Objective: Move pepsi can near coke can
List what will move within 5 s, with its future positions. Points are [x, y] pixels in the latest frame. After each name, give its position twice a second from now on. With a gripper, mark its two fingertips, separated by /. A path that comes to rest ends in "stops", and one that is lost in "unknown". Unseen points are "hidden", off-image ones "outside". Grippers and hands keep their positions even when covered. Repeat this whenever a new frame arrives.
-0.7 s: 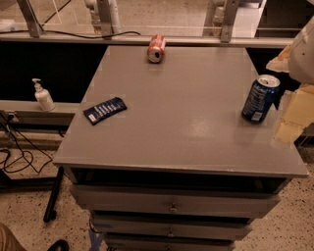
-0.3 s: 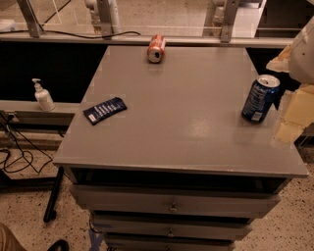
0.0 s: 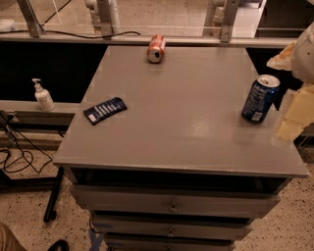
blue pepsi can: [261, 99] [261, 99] [261, 99] [261, 99] [261, 99] [261, 99] [259, 99] [258, 98] [258, 91] [258, 87] [249, 79]
robot gripper: [277, 143]/[268, 64] [285, 130]/[281, 55] [285, 125]/[286, 56] [279, 123]/[287, 63] [274, 121]/[287, 70] [261, 124]/[276, 80] [252, 118]/[265, 86] [248, 110]/[260, 88] [248, 103]/[260, 81] [248, 98]/[259, 77] [238, 90]/[250, 70]

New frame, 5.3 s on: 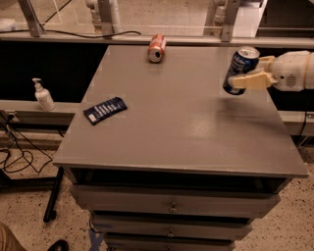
blue pepsi can: [241, 71] [219, 53] [199, 40] [188, 37] [182, 40] [177, 44] [175, 47] [173, 49] stops
robot gripper: [230, 82]/[242, 62] [208, 63]/[220, 46] [188, 49]/[200, 34] [177, 44]/[189, 31] [172, 47]/[183, 34] [168, 51]/[178, 38] [167, 54]/[176, 41] [166, 57]/[174, 43] [165, 57]/[174, 42] [169, 59]/[180, 37] [185, 58]/[196, 34]

